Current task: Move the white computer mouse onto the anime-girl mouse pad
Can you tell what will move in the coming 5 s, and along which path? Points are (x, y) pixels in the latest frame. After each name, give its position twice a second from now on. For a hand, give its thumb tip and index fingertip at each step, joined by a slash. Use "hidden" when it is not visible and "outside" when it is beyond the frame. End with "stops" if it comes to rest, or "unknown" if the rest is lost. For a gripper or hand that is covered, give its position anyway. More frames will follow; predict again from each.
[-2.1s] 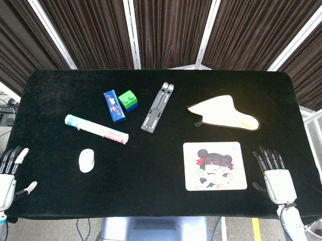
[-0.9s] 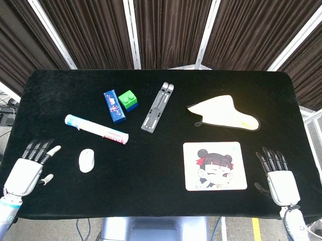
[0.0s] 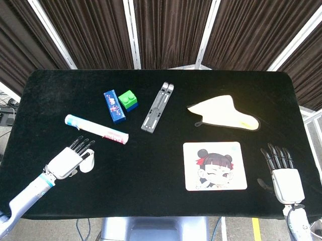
white computer mouse: (87, 161) (87, 161) (88, 159) (87, 160) (94, 159) (108, 156) (133, 148) (160, 148) (169, 154) (170, 151) (172, 148)
left robot hand: (77, 171)/(90, 153) (81, 169)/(98, 151) (83, 169)/(100, 154) (81, 167)/(95, 152) (89, 165)/(103, 151) (102, 162)/(117, 150) (127, 154)/(143, 142) (154, 153)/(170, 141) (164, 158)/(181, 148) (164, 156)/(183, 144) (156, 149)/(178, 134)
right robot hand: (258, 179)/(261, 149) (257, 179)/(261, 149) (257, 179)/(262, 149) (256, 179)/(261, 149) (257, 178)/(261, 148) (258, 177)/(263, 146) (265, 172)/(273, 142) (274, 168)/(284, 138) (275, 167)/(286, 137) (274, 168)/(284, 138) (273, 169)/(282, 138)

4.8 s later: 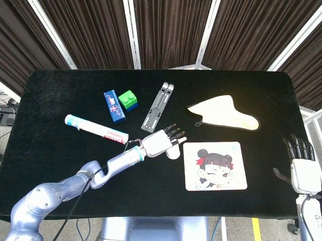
left robot hand: (166, 152)/(186, 138) (142, 146)/(165, 127) (87, 154)/(98, 127) (49, 170)/(52, 139) (39, 175)/(39, 143) (39, 174)/(37, 142) (40, 173)/(39, 141) (42, 173)/(42, 141) (43, 174)/(43, 141) (45, 175)/(45, 143) (45, 175)/(46, 143)
right robot hand: (274, 168)/(283, 138) (272, 169)/(281, 139) (266, 169)/(273, 139) (260, 166)/(265, 136) (236, 154)/(235, 124) (208, 146)/(198, 119) (197, 152)/(187, 128) (192, 153)/(181, 132) (187, 154)/(176, 133) (182, 155)/(172, 134) (180, 155)/(171, 134)

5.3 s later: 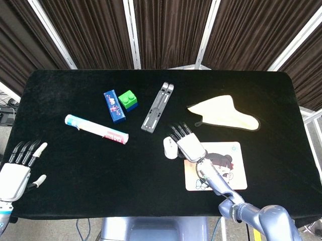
white computer mouse: (171, 148) (169, 147) (166, 146) (165, 144) (166, 143) (166, 145) (171, 147) (182, 148) (196, 155) (206, 160) (210, 163)
right robot hand: (179, 155)/(170, 135) (174, 155)/(165, 135) (169, 155)/(159, 135) (166, 153)/(157, 135) (169, 151)/(160, 135) (170, 153)/(161, 137) (174, 154)/(165, 138) (186, 156)/(176, 141) (199, 163)/(187, 150) (207, 168)/(194, 157) (211, 171)/(198, 160)

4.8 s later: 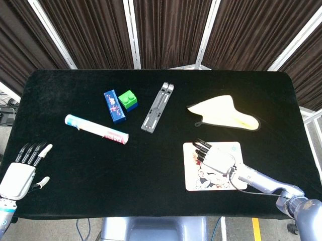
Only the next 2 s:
right robot hand: (211, 170)/(198, 158) (210, 173)/(197, 162) (210, 173)/(198, 159) (219, 167)/(206, 149) (240, 153)/(231, 133)

